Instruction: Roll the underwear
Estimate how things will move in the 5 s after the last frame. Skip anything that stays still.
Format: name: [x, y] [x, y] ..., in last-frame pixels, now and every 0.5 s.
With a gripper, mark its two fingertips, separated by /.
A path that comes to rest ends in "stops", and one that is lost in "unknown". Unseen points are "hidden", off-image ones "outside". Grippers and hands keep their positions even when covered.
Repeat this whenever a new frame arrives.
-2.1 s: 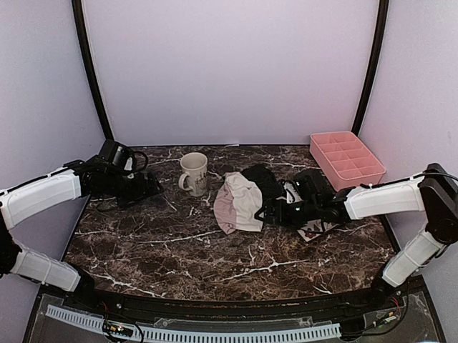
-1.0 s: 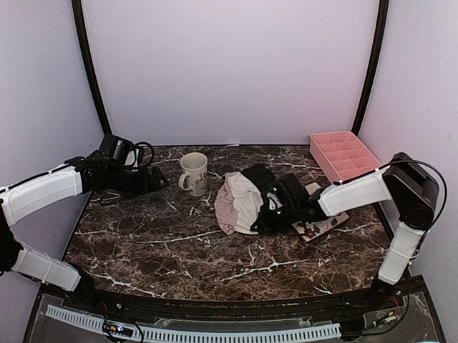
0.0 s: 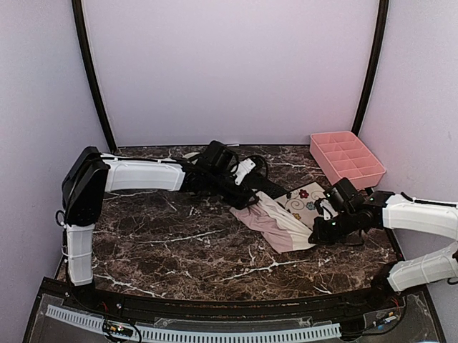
pink underwear with white waistband: [274, 222] [274, 222] [274, 221] [274, 209] [257, 177] [241, 166] [232, 176] [226, 246] [222, 250] stops
robot's left gripper: [247, 190]/[257, 202] [253, 191]/[259, 205] [260, 189]/[263, 195] [258, 179]/[258, 179] [221, 118]/[221, 119] [195, 148]/[195, 148] [190, 143]/[190, 143] [183, 249]/[185, 266] [189, 232]/[196, 244] [181, 242]/[185, 249] [165, 230]/[177, 238]
robot's right gripper: [310, 240]/[310, 240] [311, 239]/[311, 239] [311, 238]/[312, 238] [314, 225]/[314, 225] [303, 159]/[303, 159] [287, 159]/[288, 159] [277, 145]/[277, 145] [270, 261]/[277, 245] [258, 245]/[266, 238] [259, 250]/[265, 246] [258, 246]/[264, 244]

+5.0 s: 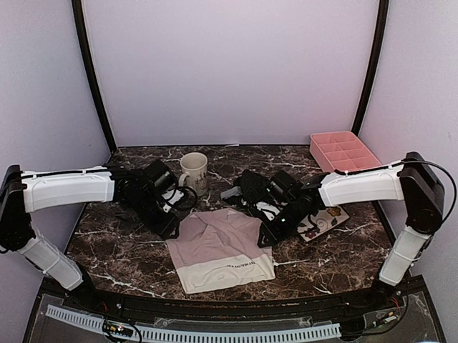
robot's left gripper: [166, 229]/[177, 237] [173, 263]/[185, 267] [180, 266]/[189, 270] [181, 267]/[186, 269] [176, 269]/[177, 269] [164, 272]/[171, 276] [174, 273]/[185, 280] [173, 280]/[181, 286] [157, 283]/[166, 291] [177, 276]/[187, 285] [164, 285]/[170, 290]
robot's right gripper: [259, 245]/[265, 242] [266, 246]/[268, 245] [263, 254]/[264, 254] [262, 254]/[262, 254] [262, 254]/[262, 254] [262, 254]/[262, 254] [263, 253]/[264, 252] [262, 261]/[263, 260] [260, 261]/[261, 260] [257, 258]/[260, 256] [261, 261]/[261, 261]

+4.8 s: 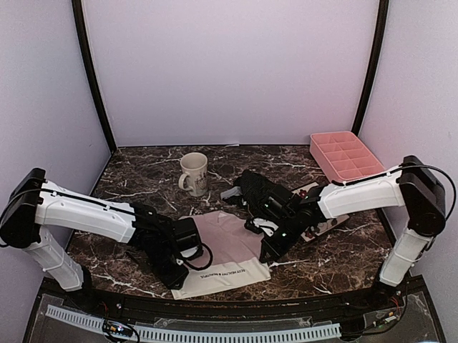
pink underwear with white waistband: [217, 254] [215, 254] [215, 254] [213, 256] [212, 256] [212, 257] [212, 257] [212, 257] [212, 257] [213, 253] [228, 235]
black garment with grey band: [258, 194] [258, 194] [258, 194] [258, 194] [258, 194] [258, 194] [257, 194] [250, 171] [249, 163] stops
robot's left gripper: [173, 281]/[180, 288] [154, 284]/[160, 289] [182, 284]/[188, 290] [162, 293]/[168, 298] [158, 285]/[167, 292] [165, 246]/[178, 249] [165, 222]/[180, 224] [165, 222]/[180, 225] [171, 228]/[184, 232] [175, 224]/[187, 230] [188, 243]/[195, 251]
robot's right gripper: [261, 261]/[261, 261] [261, 261]/[261, 261] [262, 262]/[262, 262] [261, 263]/[261, 263] [260, 265]/[261, 265] [261, 247]/[266, 244] [258, 226]/[262, 225] [247, 181]/[252, 180] [245, 194]/[251, 192] [250, 256]/[253, 254] [253, 198]/[256, 196]

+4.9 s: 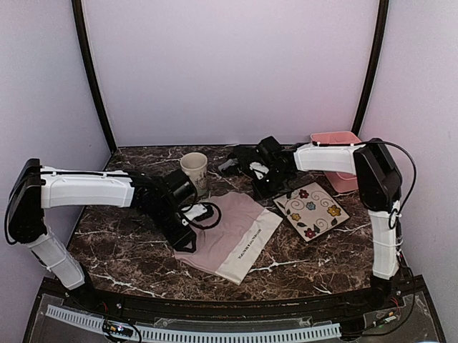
pink underwear with white waistband: [228, 235] [230, 238] [223, 247] [218, 249] [222, 242] [231, 250] [235, 261] [235, 261] [227, 259] [219, 256] [222, 259]
robot's left gripper: [186, 242]/[193, 250] [194, 269]/[196, 275] [253, 265]/[255, 273] [201, 224]/[205, 230] [198, 252]/[200, 259] [245, 284]/[245, 288] [241, 281]/[243, 289] [220, 240]/[225, 247] [204, 234]/[209, 240] [192, 229]/[199, 237] [187, 231]/[196, 239]
robot's right gripper: [254, 199]/[257, 198] [264, 206]/[267, 205] [272, 221]/[276, 220] [258, 243]/[260, 242] [257, 222]/[259, 221] [275, 206]/[278, 205] [287, 227]/[290, 226] [279, 247]/[284, 245] [272, 250]/[279, 247] [262, 248]/[267, 245] [260, 261]/[263, 259]

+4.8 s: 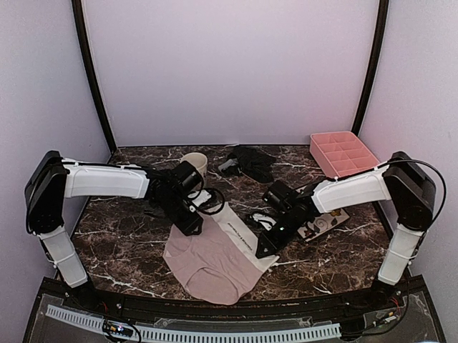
pink underwear with white waistband: [219, 256] [227, 265] [229, 261] [229, 258] [230, 254] [230, 254] [230, 254] [230, 254] [230, 254] [231, 249] [232, 243]
robot's left gripper: [191, 225]/[199, 233] [187, 245]/[195, 252] [207, 231]/[213, 238] [198, 214]/[205, 222] [201, 209]/[209, 217] [202, 203]/[211, 211] [205, 202]/[214, 209] [210, 206]/[218, 212] [211, 208]/[217, 213] [214, 209]/[214, 209] [217, 194]/[217, 194]
robot's right gripper: [257, 257]/[261, 255] [268, 281]/[270, 279] [270, 245]/[276, 243] [263, 215]/[271, 212] [263, 210]/[270, 206] [263, 213]/[267, 210] [262, 214]/[267, 211] [263, 216]/[267, 212] [266, 217]/[267, 217] [267, 214]/[267, 213] [268, 197]/[268, 197]

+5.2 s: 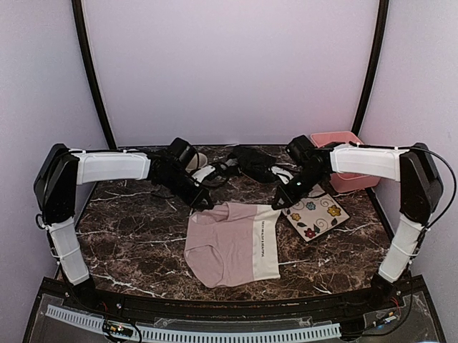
pink underwear with white waistband: [233, 243] [231, 253] [231, 255] [232, 259] [229, 252] stops
robot's left gripper: [212, 207]/[212, 207] [202, 239]/[203, 240] [205, 232]/[205, 232] [202, 248]/[202, 248] [199, 246]/[200, 246] [197, 237]/[197, 237] [193, 244]/[194, 244] [194, 244]/[200, 248] [221, 233]/[228, 236] [218, 256]/[222, 259] [208, 263]/[212, 267]
robot's right gripper: [273, 208]/[273, 207] [269, 245]/[269, 245] [266, 235]/[266, 234] [276, 252]/[276, 252] [268, 254]/[268, 254] [267, 245]/[267, 245] [265, 254]/[265, 254] [262, 259]/[266, 257] [264, 264]/[267, 263] [267, 268]/[270, 266] [264, 259]/[268, 258]

